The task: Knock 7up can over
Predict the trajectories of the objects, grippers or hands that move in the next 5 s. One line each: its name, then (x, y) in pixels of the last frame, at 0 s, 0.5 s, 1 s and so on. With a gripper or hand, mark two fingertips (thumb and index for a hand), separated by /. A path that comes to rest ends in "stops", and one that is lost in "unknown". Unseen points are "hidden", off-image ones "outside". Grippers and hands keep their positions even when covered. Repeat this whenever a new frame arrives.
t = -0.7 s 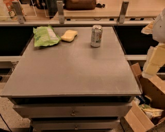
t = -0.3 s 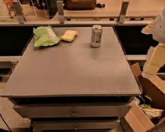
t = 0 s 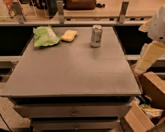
robot gripper: (138, 72)/(142, 54) (120, 57)/(125, 44) (112, 51)/(119, 40) (108, 50)/(114, 39) (99, 48)/(107, 38) (91, 47)/(99, 37) (87, 46)/(96, 37) (86, 45)/(95, 36) (85, 44)/(94, 35) (82, 43)/(92, 35) (79, 43)/(90, 34)

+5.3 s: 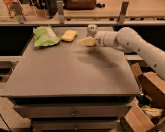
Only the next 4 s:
silver 7up can: (92, 35) (90, 35) (89, 35) (91, 30) (93, 23) (94, 32) (96, 41) (96, 50) (92, 58)
robot gripper: (77, 43)/(88, 34) (79, 40)/(87, 34) (80, 38)/(86, 34) (84, 35)/(88, 30) (86, 30)/(90, 24) (90, 41)/(92, 32) (94, 51)/(94, 40) (97, 61)/(94, 48) (96, 70)/(92, 56)
human hand: outside outside outside outside (138, 104)/(140, 109) (140, 97)/(139, 104) (141, 90)/(138, 100) (141, 89)/(138, 98) (139, 97)/(142, 101)

